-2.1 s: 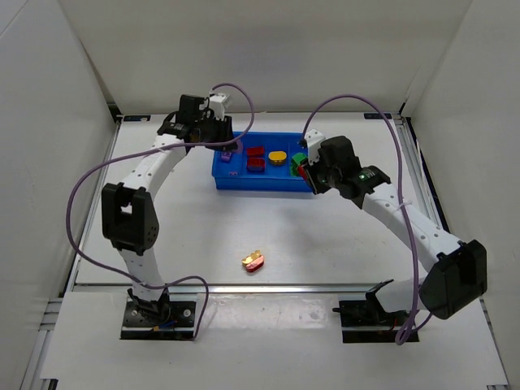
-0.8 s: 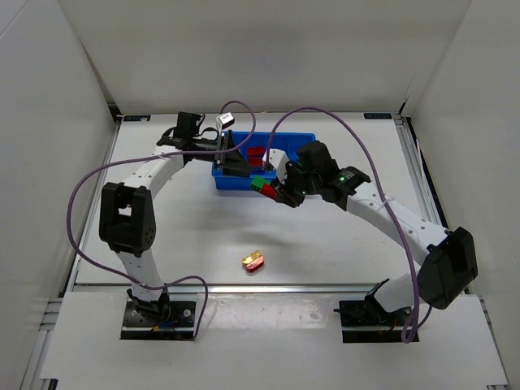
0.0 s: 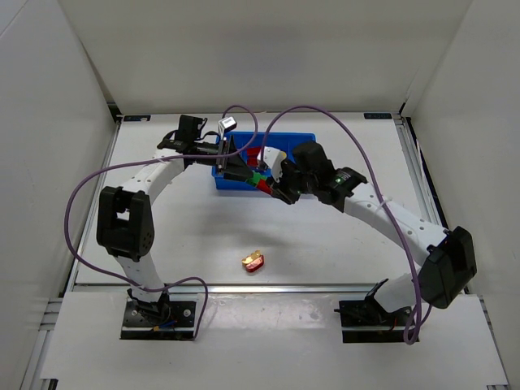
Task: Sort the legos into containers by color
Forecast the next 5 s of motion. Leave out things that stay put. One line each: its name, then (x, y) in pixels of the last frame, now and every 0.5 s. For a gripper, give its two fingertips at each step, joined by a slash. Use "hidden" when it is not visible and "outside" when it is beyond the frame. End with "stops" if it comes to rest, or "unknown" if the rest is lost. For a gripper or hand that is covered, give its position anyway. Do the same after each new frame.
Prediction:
red lego brick: (265, 187) (262, 187) (256, 202) (258, 195) (259, 152) (255, 156) (254, 160) (256, 161) hidden hidden hidden
green lego brick: (252, 178) (250, 179) hidden (237, 162) (220, 157) (211, 164) (209, 167) (212, 170) (216, 171) stops
small green lego brick: (258, 180) (255, 181) hidden (247, 163) (229, 155) (220, 162) (219, 165) (223, 169) (226, 170) stops
robot's left gripper: (251, 180)/(254, 175) (252, 180)/(253, 177) (250, 169)/(253, 167) (234, 164)/(237, 162) (213, 156)/(218, 156) (206, 163)/(211, 163) (206, 165)/(211, 165) (211, 172)/(214, 169) (215, 171)/(218, 168) stops
robot's right gripper: (271, 194)/(274, 189) (268, 195)/(271, 189) (259, 218)/(260, 212) (274, 206)/(275, 200) (257, 156)/(261, 152) (260, 163)/(264, 161) (254, 167)/(264, 160) (253, 162)/(261, 150) (237, 185)/(243, 167) (237, 180)/(245, 161) (230, 181)/(238, 163)

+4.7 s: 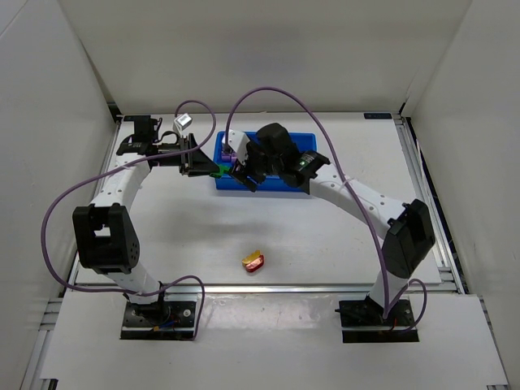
green lego brick: (216, 171) (220, 175) (221, 177) (220, 177) (220, 176) (222, 181) (221, 182) (220, 173) (220, 168) (246, 150) (290, 152)
small green lego brick: (226, 170) (228, 173) (229, 174) (227, 172) (225, 171) (226, 167) (266, 154) (303, 145) (301, 153) (297, 155) (297, 154)
robot's left gripper: (217, 171)/(219, 168) (223, 175)/(225, 172) (223, 177)/(226, 173) (223, 184)/(227, 178) (224, 182)/(226, 179) (223, 184)/(226, 182) (222, 196)/(225, 194) (219, 177)/(224, 175) (219, 175)/(224, 174) (234, 151)/(239, 150) (288, 157)/(294, 159)
robot's right gripper: (235, 181)/(243, 162) (229, 180)/(235, 163) (230, 177)/(231, 174) (229, 177)/(230, 175) (229, 176)/(230, 173) (230, 176)/(231, 174) (254, 156)/(255, 154) (315, 150)/(317, 149) (299, 153)/(308, 152) (297, 148)/(311, 144) (348, 141)/(367, 136)

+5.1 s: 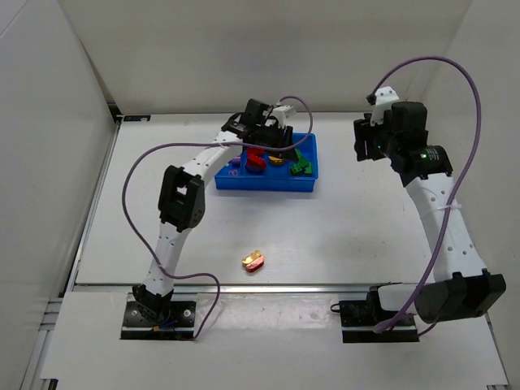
green lego brick: (297, 154) (295, 158) (294, 169) (294, 170) (294, 170) (294, 170) (294, 170) (294, 170) (294, 170) hidden hidden
yellow striped lego piece: (251, 258) (251, 258) (251, 258) (251, 258) (251, 258) (250, 257) (248, 255) (248, 242) hidden (241, 204) (239, 201)
rounded red lego piece: (255, 264) (255, 264) (255, 264) (255, 264) (255, 264) (254, 263) (253, 260) (251, 246) hidden (244, 210) (241, 208)
robot's left gripper: (291, 158)/(297, 159) (292, 150)/(304, 155) (291, 138)/(304, 142) (193, 111)/(210, 113) (173, 161)/(192, 162) (169, 172)/(188, 173) (169, 175)/(189, 175) (182, 188)/(195, 184) (209, 188)/(212, 181) (232, 191)/(237, 188) (235, 198)/(242, 196)
robot's right gripper: (354, 146)/(374, 141) (371, 160)/(391, 157) (344, 183)/(358, 174) (281, 236)/(278, 219) (266, 260)/(255, 245) (261, 267)/(250, 252) (260, 268)/(253, 258) (258, 249)/(254, 238) (257, 211)/(255, 198) (250, 211)/(245, 199) (248, 207)/(242, 195)

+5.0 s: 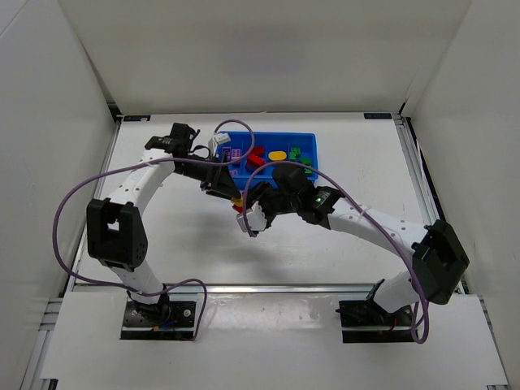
yellow striped lego piece: (239, 201) (240, 201) (241, 202) (242, 204) (234, 184) (232, 165) (232, 162) (237, 164) (238, 165) (238, 166) (229, 151)
rounded red lego piece: (241, 208) (242, 208) (242, 208) (244, 210) (237, 192) (234, 172) (235, 168) (240, 170) (240, 172) (240, 173) (242, 188)
robot's left gripper: (235, 198)/(241, 196) (239, 204)/(244, 204) (239, 204)/(244, 204) (236, 214)/(240, 215) (229, 191)/(231, 191) (229, 173)/(229, 173) (230, 169)/(230, 167) (234, 171)/(234, 170) (235, 172)/(234, 170) (236, 172)/(235, 172) (227, 160)/(227, 158)
robot's right gripper: (248, 207)/(242, 195) (248, 208)/(243, 196) (248, 209)/(243, 197) (253, 221)/(245, 195) (266, 182)/(277, 166) (253, 181)/(256, 178) (252, 180)/(254, 178) (247, 174)/(250, 173) (239, 177)/(241, 176) (239, 178)/(240, 177) (242, 190)/(243, 188)

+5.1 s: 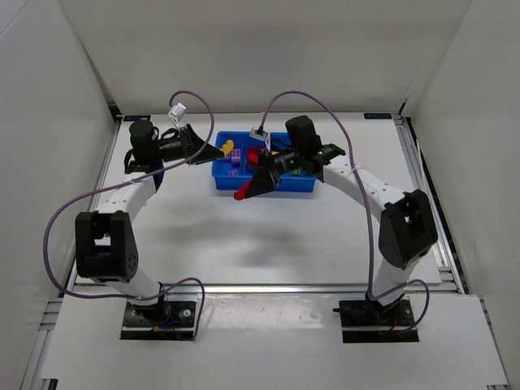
yellow striped lego piece: (227, 148) (239, 143) (258, 142) (276, 143) (282, 146) (284, 164) (284, 171) stops
rounded red lego piece: (243, 191) (267, 182) (291, 173) (311, 167) (312, 169) (313, 169) (311, 169) (269, 152) (260, 164) stops
robot's left gripper: (224, 155)/(225, 154) (228, 151)/(232, 150) (252, 154)/(258, 154) (271, 148)/(277, 148) (277, 152)/(283, 153) (272, 152)/(285, 153) (266, 145)/(279, 145) (192, 108)/(207, 105) (175, 133)/(190, 128) stops
robot's right gripper: (244, 195)/(244, 192) (267, 189)/(269, 185) (296, 171)/(301, 168) (311, 170)/(316, 167) (312, 172)/(317, 169) (313, 172)/(318, 170) (310, 173)/(314, 171) (268, 154)/(273, 151) (261, 167)/(266, 164) (257, 173)/(262, 170) (257, 172)/(261, 170)

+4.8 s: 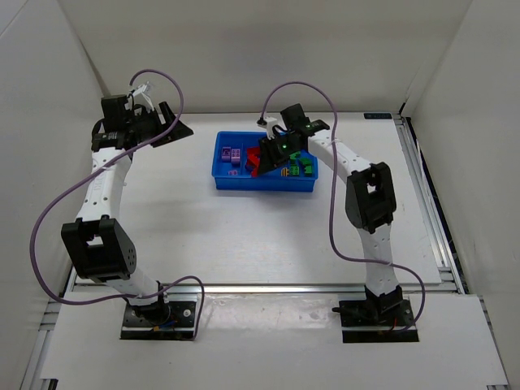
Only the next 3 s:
red lego brick: (256, 161) (254, 159) (252, 159) (251, 157) (249, 154) stops
robot's left gripper: (178, 136)/(192, 131) (178, 137)/(192, 132) (178, 137)/(192, 132) (179, 138)/(192, 132) (184, 141)/(199, 137) (174, 179)/(196, 176) (137, 190)/(162, 185)
robot's right gripper: (258, 174)/(262, 171) (254, 163)/(259, 161) (253, 160)/(258, 158) (250, 156)/(261, 152) (248, 144)/(263, 136) (342, 150)/(362, 142) (352, 191)/(372, 186)

